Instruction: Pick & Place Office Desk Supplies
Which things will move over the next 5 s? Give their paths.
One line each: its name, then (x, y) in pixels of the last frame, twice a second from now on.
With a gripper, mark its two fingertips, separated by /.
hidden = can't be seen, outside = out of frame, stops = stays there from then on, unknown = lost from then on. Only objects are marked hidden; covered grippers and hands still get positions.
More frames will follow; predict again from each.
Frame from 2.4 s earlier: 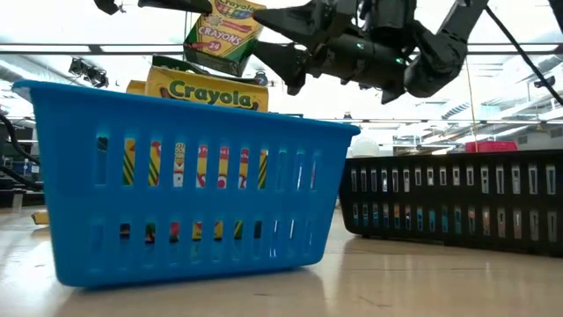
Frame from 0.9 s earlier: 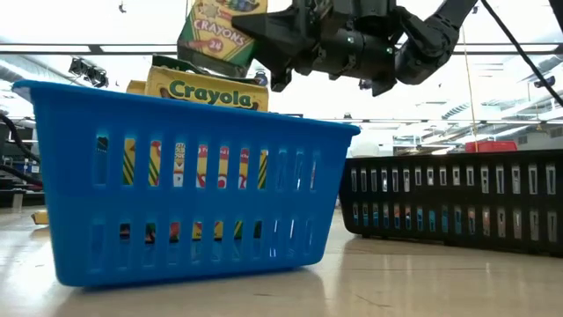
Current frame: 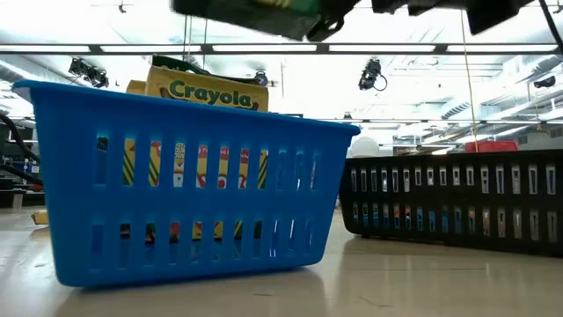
blue plastic basket: (189, 185) (189, 185) (189, 185) (189, 185) (189, 185) (189, 185) (189, 185) (189, 185) (189, 185) (200, 180) (239, 164)
Crayola 24-crayon box: (251, 4) (237, 57) (224, 111) (216, 143) (217, 145) (218, 146) (218, 144) (218, 142) (218, 142) (223, 141) (239, 141)
right gripper: (259, 0)/(268, 13) (246, 37)/(254, 47) (232, 73)/(239, 82) (224, 90)/(232, 100) (225, 77)/(235, 95) (225, 67)/(238, 92) outside outside (220, 104)/(232, 109) (229, 166)/(242, 171) (243, 165)/(256, 170)

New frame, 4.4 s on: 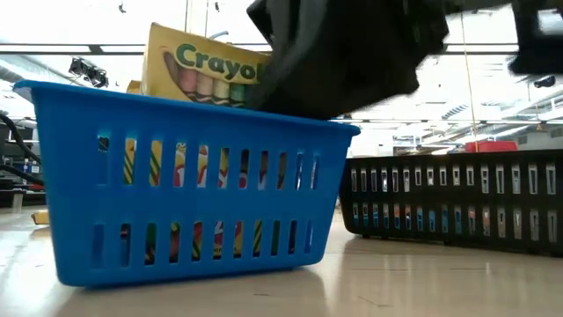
blue plastic basket: (189, 185) (243, 158) (226, 187) (223, 187) (223, 187) (223, 187) (236, 187) (246, 188) stops
Crayola 24-crayon box: (218, 142) (243, 137) (224, 154) (224, 151) (224, 151) (224, 151) (232, 151) (252, 153) (241, 154) (224, 152) (244, 152)
Crayola box with green flap: (199, 155) hidden hidden hidden hidden hidden hidden (239, 159) hidden (233, 159) hidden
slim yellow 4-crayon box: (91, 217) (91, 217) (91, 217) (91, 217) (91, 217) (91, 217) (91, 217) (90, 216) (80, 207) (58, 183) (122, 81)
left gripper: outside outside outside outside outside (69, 158)/(95, 141) (76, 213)/(115, 198) (80, 229)/(112, 217) (76, 224)/(88, 216) (52, 198)/(65, 189) (117, 94)/(124, 85)
right gripper: (224, 167)/(238, 172) (249, 161)/(262, 167) (218, 179)/(231, 180) (213, 113)/(225, 117) outside outside outside outside outside outside outside

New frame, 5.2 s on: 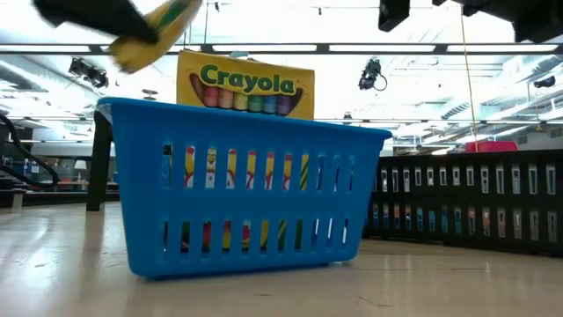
slim yellow 4-crayon box: (162, 28) (230, 13) (268, 19) (285, 23) (302, 26) (303, 25) (306, 24) (308, 23) (309, 23) (303, 26) (297, 28)
left gripper: (156, 40)/(160, 31) (239, 23)/(234, 19) (274, 31)/(268, 26) (293, 31)/(286, 27) (313, 29)/(306, 26) (313, 29)/(306, 25) outside outside outside outside outside
right gripper: outside (304, 0)/(289, 0) (304, 0)/(287, 13) (308, 0)/(288, 22) (295, 3)/(289, 29) (291, 9)/(289, 25) (291, 9)/(291, 22) (291, 6)/(293, 20) (290, 4)/(293, 17) (282, 3)/(282, 14) (274, 1)/(271, 11)

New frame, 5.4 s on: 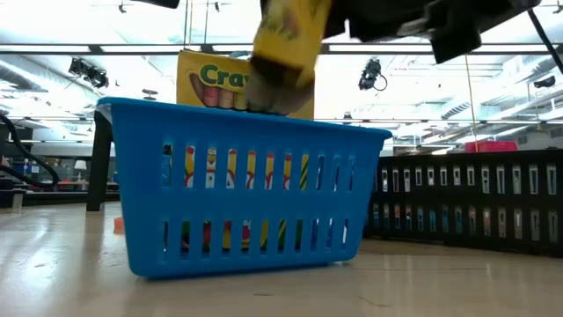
blue plastic basket: (244, 188) (234, 189) (227, 189) (225, 189) (225, 189) (225, 189) (225, 189) (225, 189) (225, 189) (225, 189) (252, 186)
Crayola 24-crayon box: (244, 152) (233, 155) (224, 157) (223, 156) (223, 156) (223, 156) (223, 156) (223, 156) (223, 156) (223, 156) (259, 158)
slim yellow 4-crayon box: (292, 31) (291, 85) (289, 127) (288, 123) (288, 123) (288, 123) (288, 123) (288, 123) (288, 123) (288, 123) (294, 122)
left gripper: (178, 5)/(167, 0) (178, 6)/(168, 0) (177, 5)/(168, 0) (171, 6)/(162, 2) (169, 22)/(159, 14) (164, 38)/(154, 30) (159, 55)/(150, 46) (160, 80)/(160, 73) (165, 111)/(179, 107) (170, 142)/(199, 141) (201, 139)/(233, 139)
right gripper: (268, 0)/(262, 9) (265, 6)/(237, 29) (261, 8)/(218, 37) (261, 2)/(234, 5) (287, 17)/(273, 27) (290, 60)/(277, 67) (293, 102)/(280, 107) (308, 98)/(300, 100) (330, 63)/(331, 62) (353, 27)/(362, 24) outside

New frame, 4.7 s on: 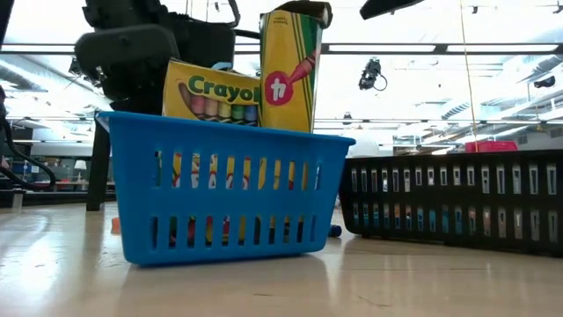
blue plastic basket: (225, 189) (271, 184) (316, 178) (334, 176) stops
Crayola 24-crayon box: (223, 156) (284, 159) (345, 162) (369, 163) stops
slim yellow 4-crayon box: (288, 123) (299, 121) (310, 120) (315, 119) stops
black plastic basket: (462, 202) (462, 202) (462, 202) (462, 202) (462, 202) (462, 202) (471, 188) (485, 166) (496, 157) (493, 201) (493, 201)
left gripper: (172, 154)/(207, 154) (221, 128)/(251, 128) (270, 103)/(295, 103) outside outside outside outside outside outside outside outside
right gripper: (362, 13)/(374, 9) outside outside outside outside (374, 132)/(356, 132) (408, 127)/(393, 128) (465, 117)/(453, 120) (508, 117)/(499, 120) (497, 150)/(486, 150) (557, 123)/(561, 110)

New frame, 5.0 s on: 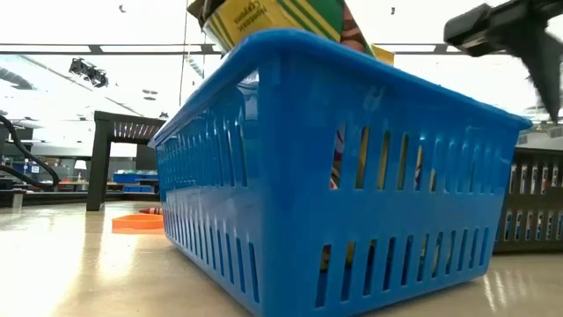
black plastic basket: (493, 201) (493, 201) (493, 201) (460, 197) hidden (277, 77) (272, 66) (265, 63) (255, 85) (252, 100) (253, 109)
right gripper: (557, 123)/(561, 110) (550, 129)/(561, 119) (530, 180)/(544, 174) (495, 183)/(483, 176) (442, 174)/(431, 173) (343, 87)/(332, 87) (311, 57)/(300, 57) (302, 55)/(292, 55) (294, 76)/(283, 76) (290, 91)/(280, 91) (290, 100)/(280, 100)

